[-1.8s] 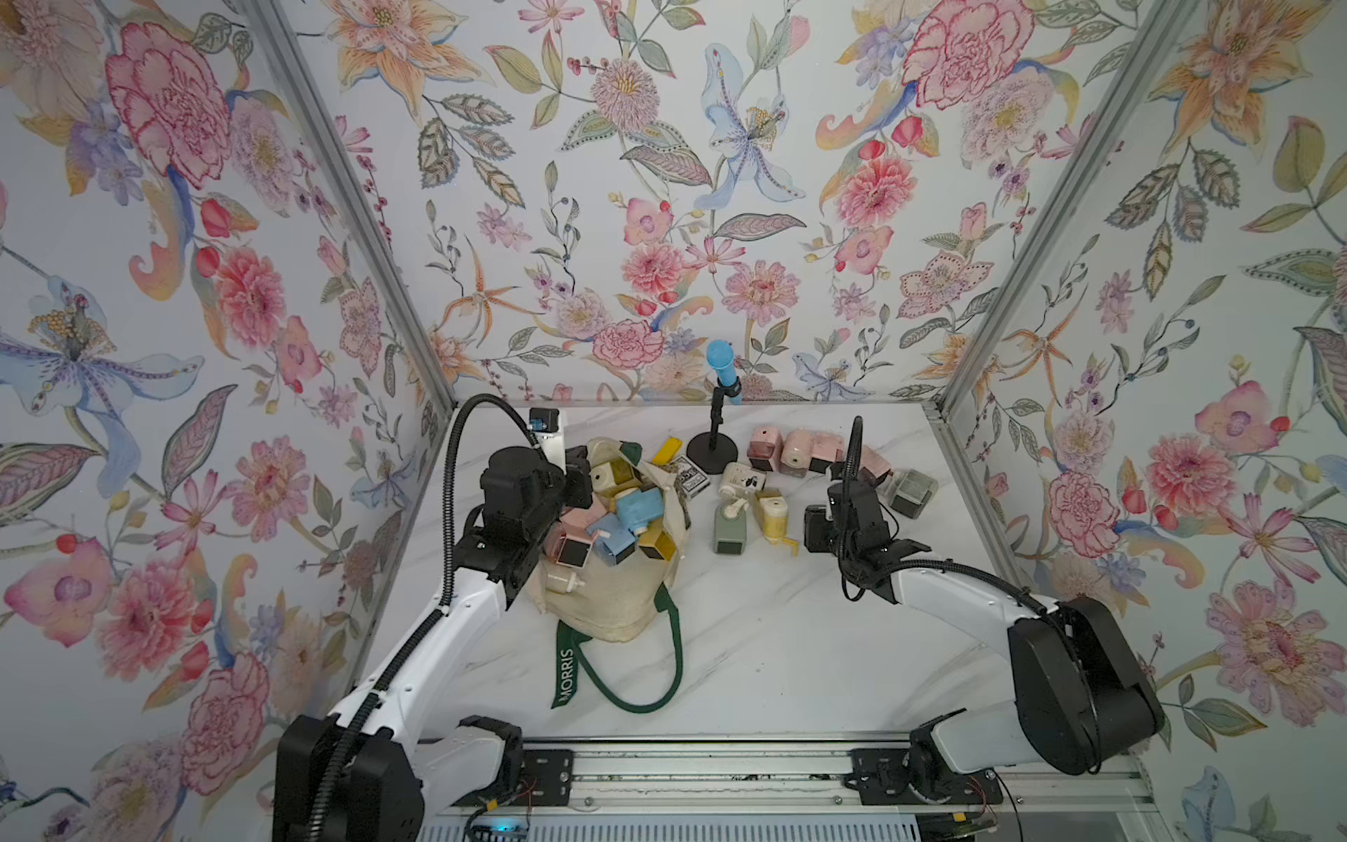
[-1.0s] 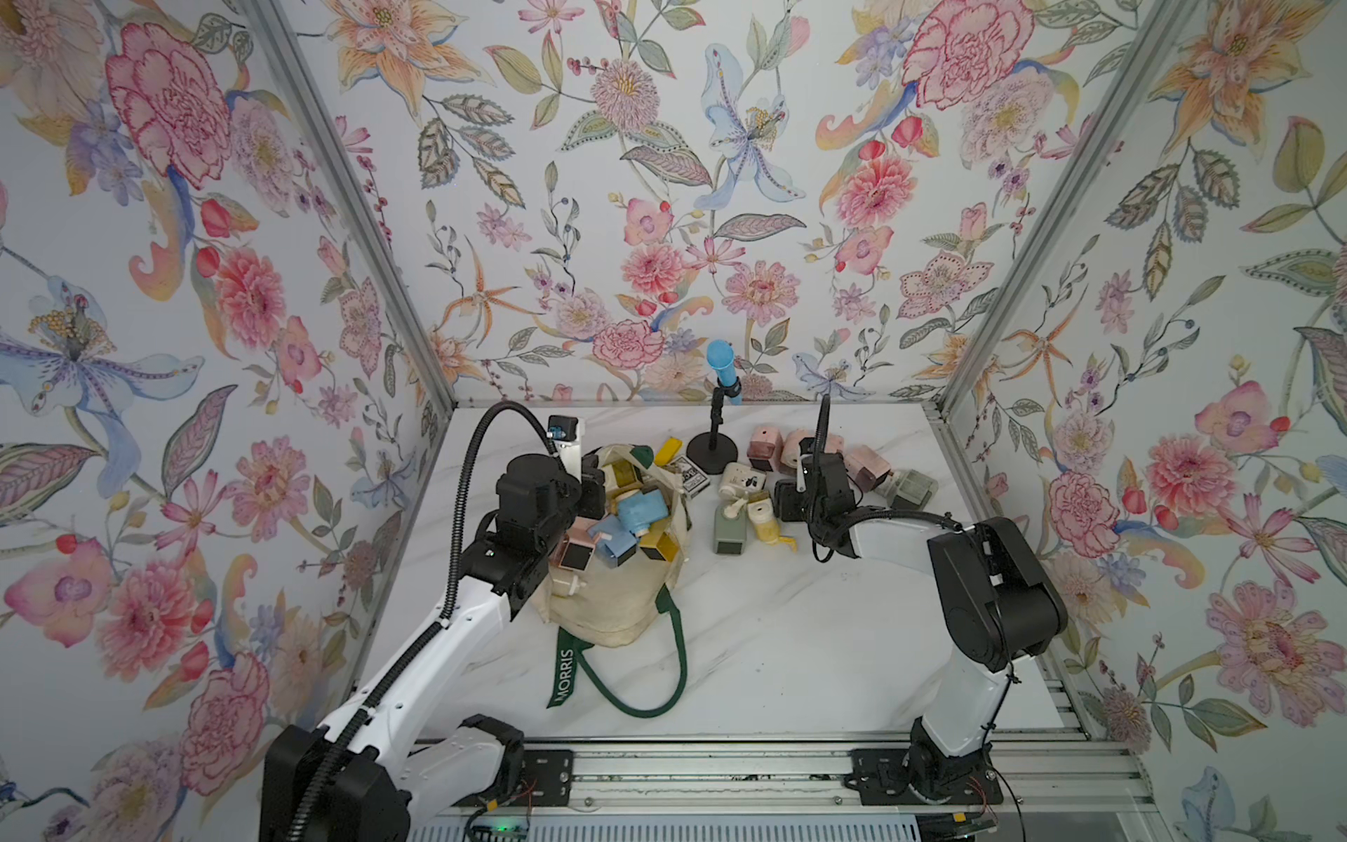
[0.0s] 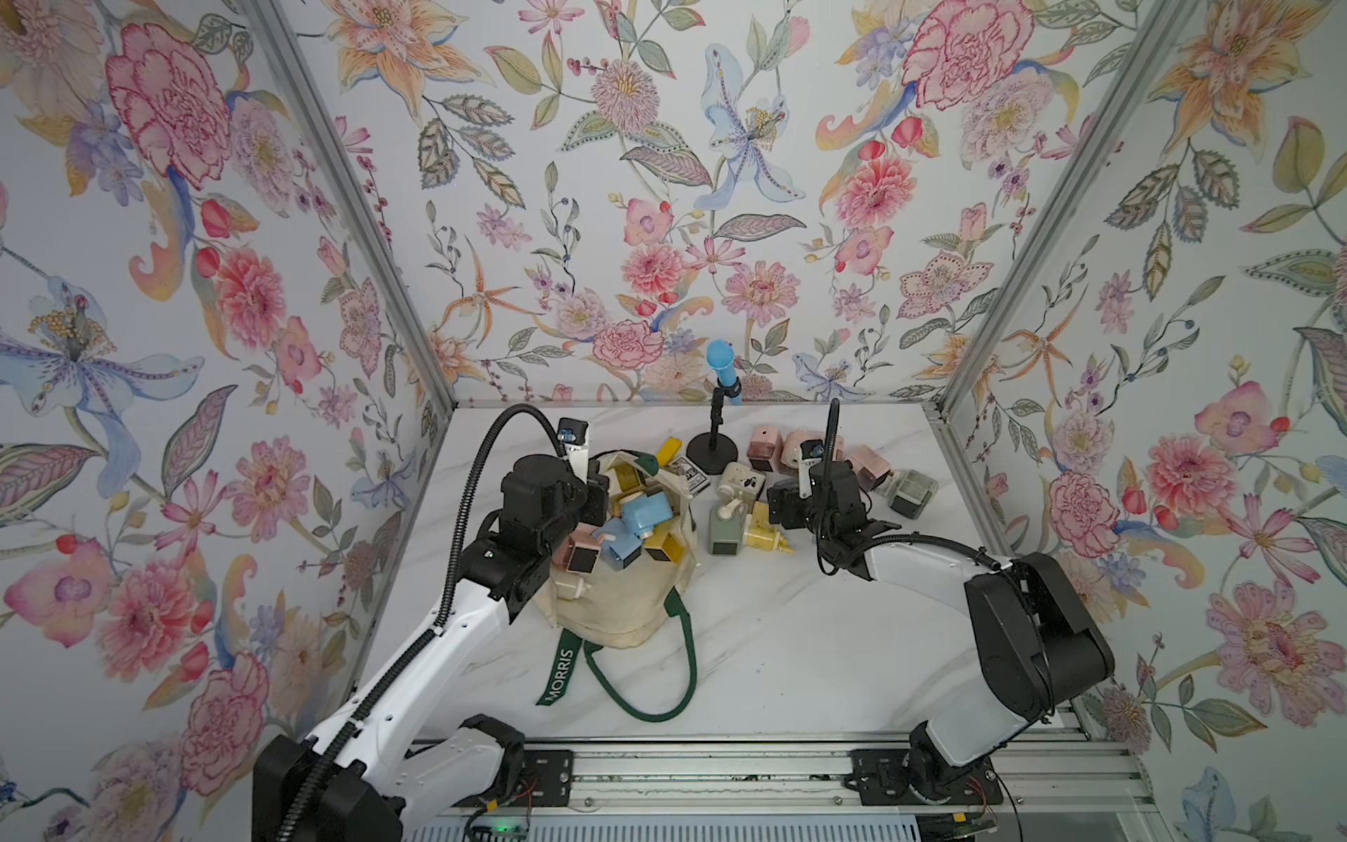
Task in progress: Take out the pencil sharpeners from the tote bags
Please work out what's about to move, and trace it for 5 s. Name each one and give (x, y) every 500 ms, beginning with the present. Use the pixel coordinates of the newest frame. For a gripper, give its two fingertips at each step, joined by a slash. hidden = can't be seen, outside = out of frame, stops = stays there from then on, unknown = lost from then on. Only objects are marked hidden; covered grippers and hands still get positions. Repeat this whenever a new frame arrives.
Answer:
pink pencil sharpener: (579, 558) (577, 556) (576, 555) (575, 554) (574, 554) (572, 554) (572, 552) (571, 550) (581, 553) (602, 555) (623, 558)
robot's right gripper: (768, 492)/(812, 488) (740, 500)/(783, 484) (628, 591)/(654, 547) (574, 592)/(598, 543) (584, 564)/(602, 517) (581, 578)/(594, 531) (577, 568)/(592, 527) (566, 565)/(579, 530) (575, 570)/(585, 542) (591, 583)/(602, 553) (610, 588)/(620, 555)

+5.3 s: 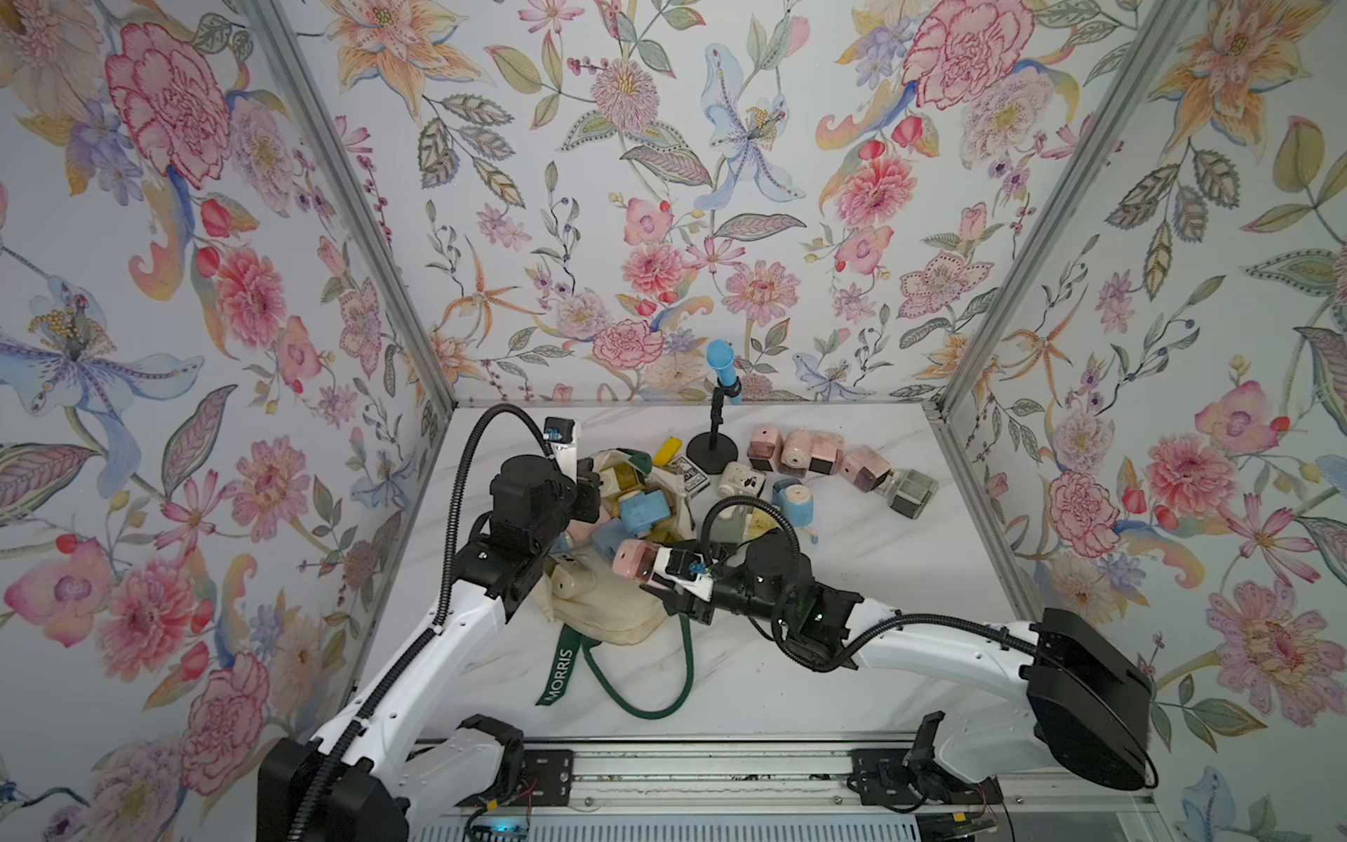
pink pencil sharpener: (636, 560) (743, 491) (817, 481) stops
robot's right gripper: (642, 585)/(654, 549) (747, 500)/(771, 482) (801, 488)/(828, 487) (819, 490)/(847, 493) (814, 488)/(840, 491) (800, 487)/(834, 490) (795, 478)/(837, 479) (719, 512)/(755, 486) (620, 572)/(641, 533) (585, 578)/(604, 543) (612, 538)/(646, 506)

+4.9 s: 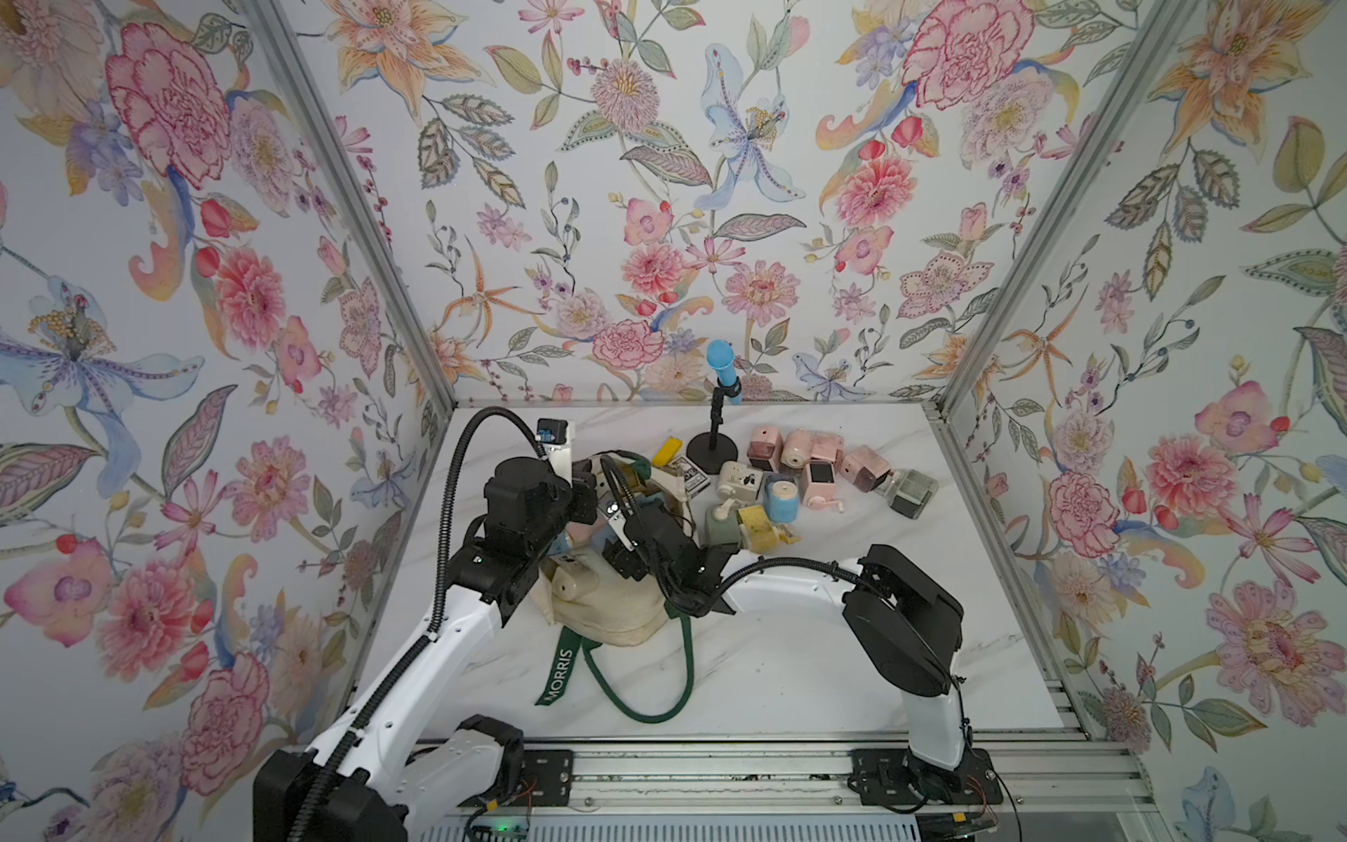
bright blue boxy pencil sharpener: (644, 509) hidden hidden hidden hidden (647, 538) (729, 520) (811, 502) (845, 500) (854, 502) (848, 510)
pale blue boxy pencil sharpener: (615, 543) (610, 556) (608, 562) (610, 562) stops
robot's right gripper: (609, 540)/(641, 508) (611, 525)/(645, 491) (611, 529)/(643, 493) (624, 534)/(655, 502) (622, 559)/(651, 524) (604, 605)/(622, 558) (667, 564)/(693, 520) (800, 480)/(832, 485) (835, 490)/(856, 511) (843, 488)/(858, 512) (843, 481)/(862, 509)

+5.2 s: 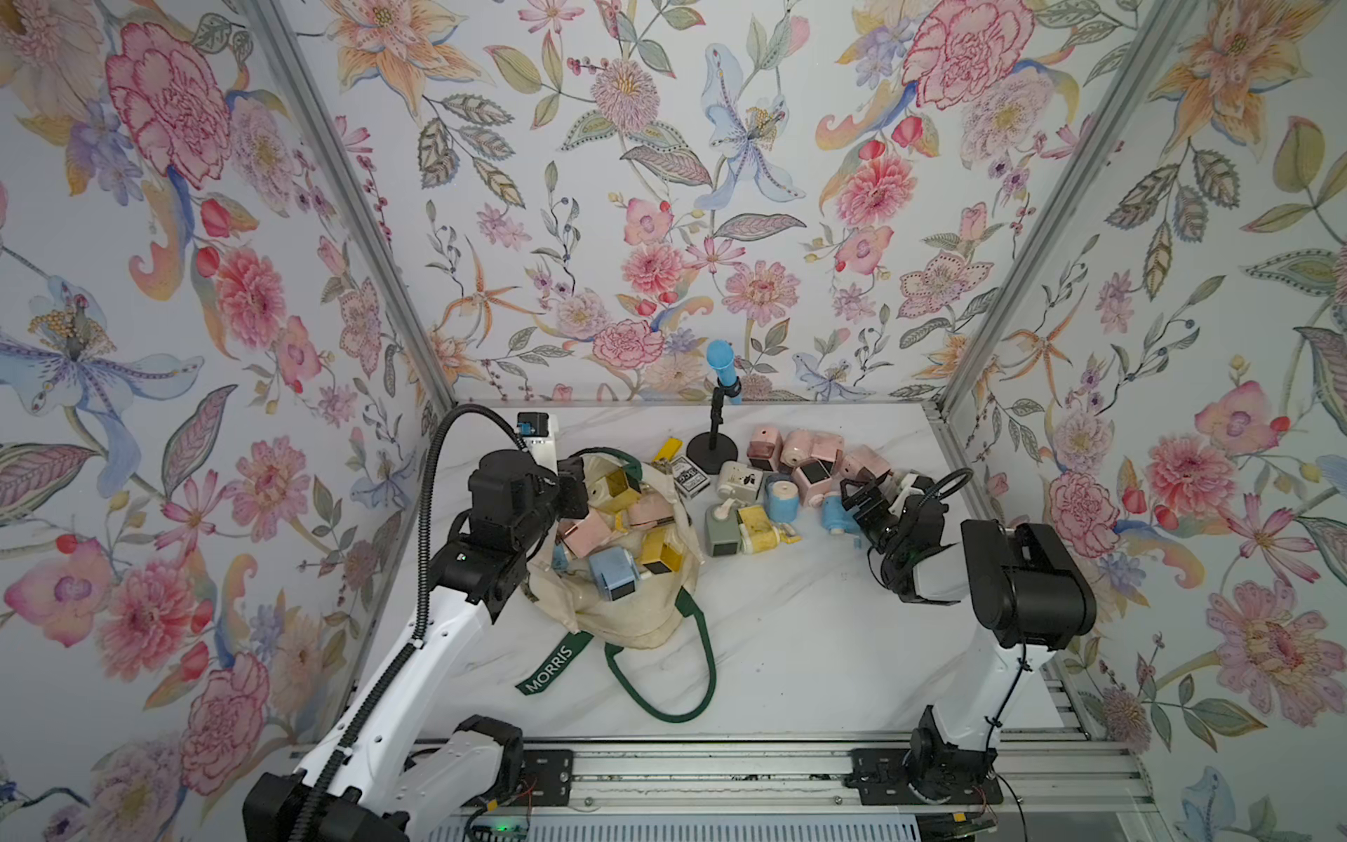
robot's right gripper: (843, 482)/(865, 511) (838, 467)/(878, 488) (795, 478)/(845, 477) (666, 555)/(698, 510) (600, 572)/(630, 531) (594, 583)/(624, 547) (591, 575)/(620, 546) (596, 575)/(627, 546) stops

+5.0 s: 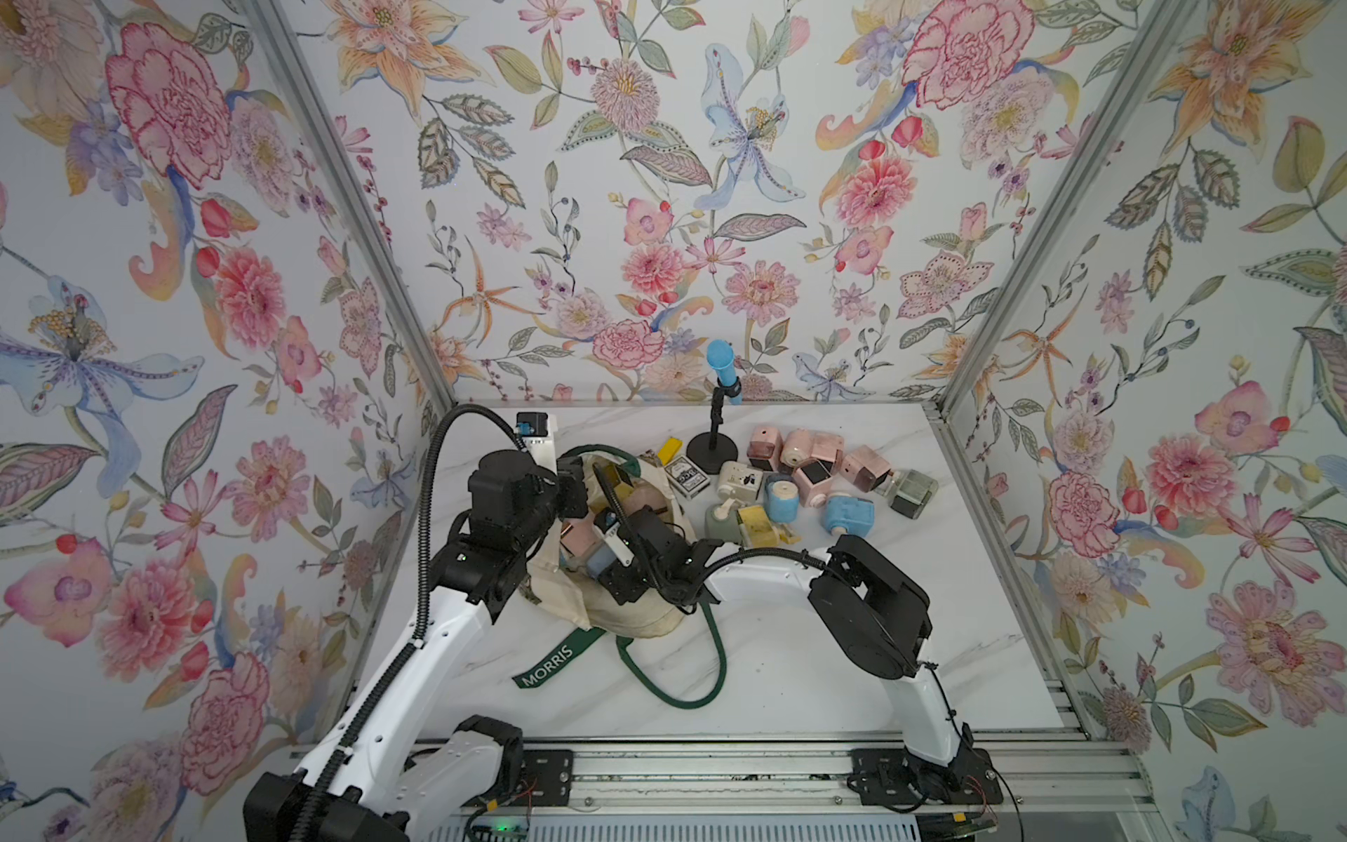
pale blue boxy pencil sharpener: (604, 562) (614, 565) (615, 566) (616, 570) (625, 567) (658, 554) (744, 509) (843, 484) (888, 501) (899, 516) (892, 524)
robot's right gripper: (601, 580)/(630, 553) (621, 593)/(648, 566) (613, 591)/(635, 566) (618, 599)/(637, 573) (624, 597)/(643, 568) (652, 592)/(671, 560) (736, 520)/(765, 502) (832, 502)/(865, 507) (874, 513)/(906, 527) (885, 525)/(914, 543) (875, 525)/(906, 545)

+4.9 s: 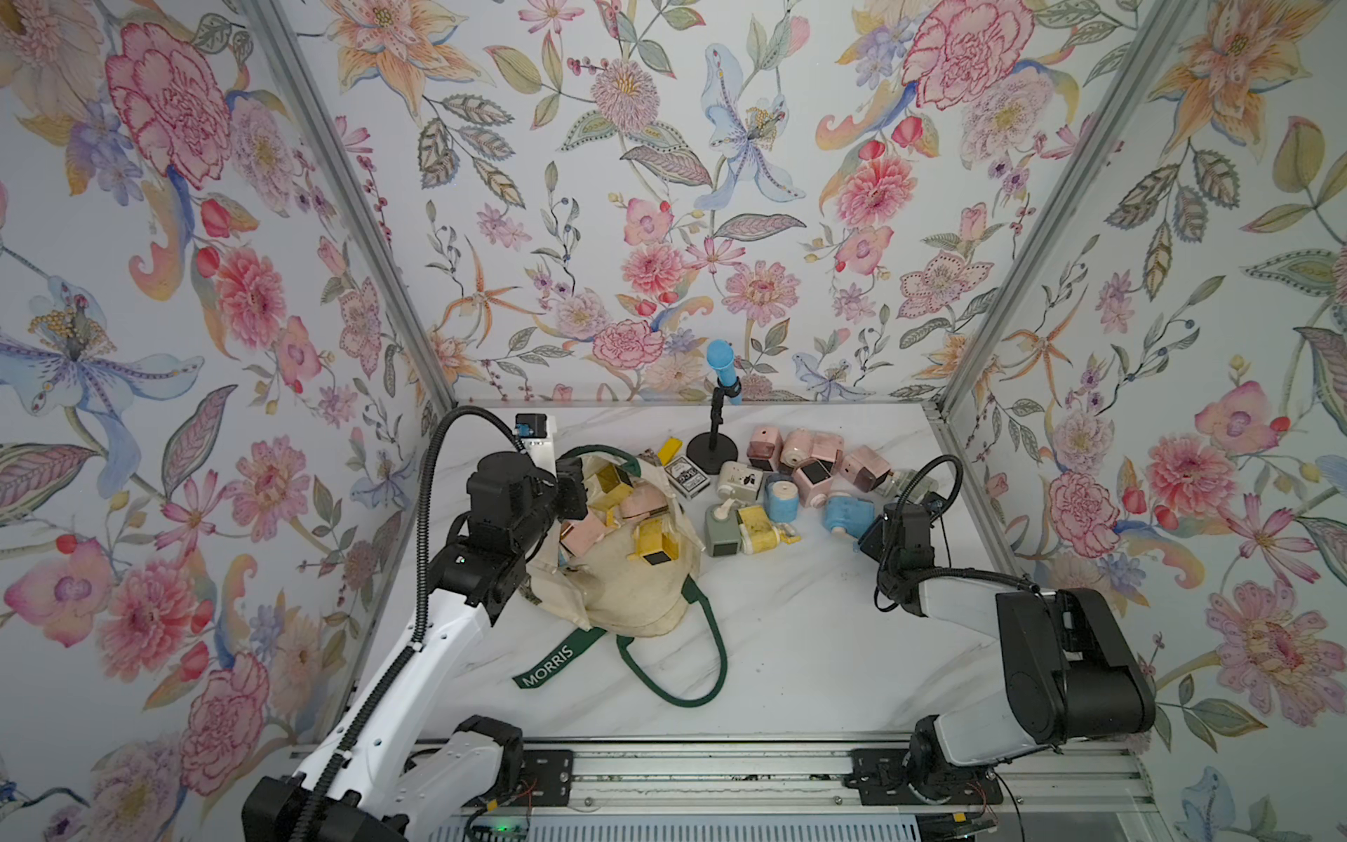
yellow boxy pencil sharpener: (655, 543) (655, 543) (655, 543) (655, 543) (651, 550) (646, 557) (648, 550) (644, 545) (637, 558) (625, 581) (669, 558)
robot's left gripper: (577, 461)/(579, 461) (577, 461)/(579, 461) (588, 468)/(589, 468) (586, 489)/(588, 489) stops
robot's right gripper: (877, 526)/(905, 545) (868, 518)/(907, 542) (768, 503)/(812, 494) (633, 614)/(656, 563) (608, 602)/(631, 557) (632, 573)/(669, 534) (639, 562)/(677, 533) (643, 560)/(670, 541) (637, 585)/(658, 561) (630, 604)/(647, 575) (682, 578)/(702, 550)

